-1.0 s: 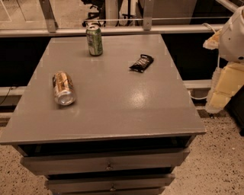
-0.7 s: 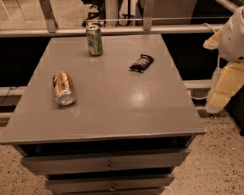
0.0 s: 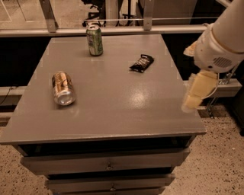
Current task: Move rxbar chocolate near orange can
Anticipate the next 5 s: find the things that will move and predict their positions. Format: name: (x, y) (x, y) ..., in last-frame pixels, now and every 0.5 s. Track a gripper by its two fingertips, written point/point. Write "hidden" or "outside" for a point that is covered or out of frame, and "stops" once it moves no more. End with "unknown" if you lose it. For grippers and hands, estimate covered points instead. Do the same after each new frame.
black rxbar chocolate bar: (142, 63) (142, 63) (142, 63) (142, 63) (142, 63) (141, 63) (140, 64) (138, 66) (129, 70) (112, 83) (97, 95)
robot gripper with yellow fingers: (186, 110)/(185, 53) (160, 96)/(166, 46) (142, 81)/(152, 38) (136, 77)/(151, 42) (134, 74)/(148, 48) (134, 72)/(144, 55) (133, 70)/(139, 59) (132, 67)/(135, 62) (124, 69)/(125, 65) (106, 81)/(108, 78) (93, 92)/(94, 88)

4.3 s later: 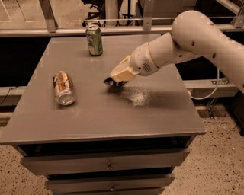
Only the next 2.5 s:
black rxbar chocolate bar: (116, 79) (102, 91) (88, 103) (76, 111) (72, 110) (75, 108)
robot gripper with yellow fingers: (111, 77)/(112, 74) (97, 88)/(98, 85) (84, 100)/(85, 96) (72, 107)/(73, 103) (67, 108)/(69, 104) (75, 117)/(75, 92)

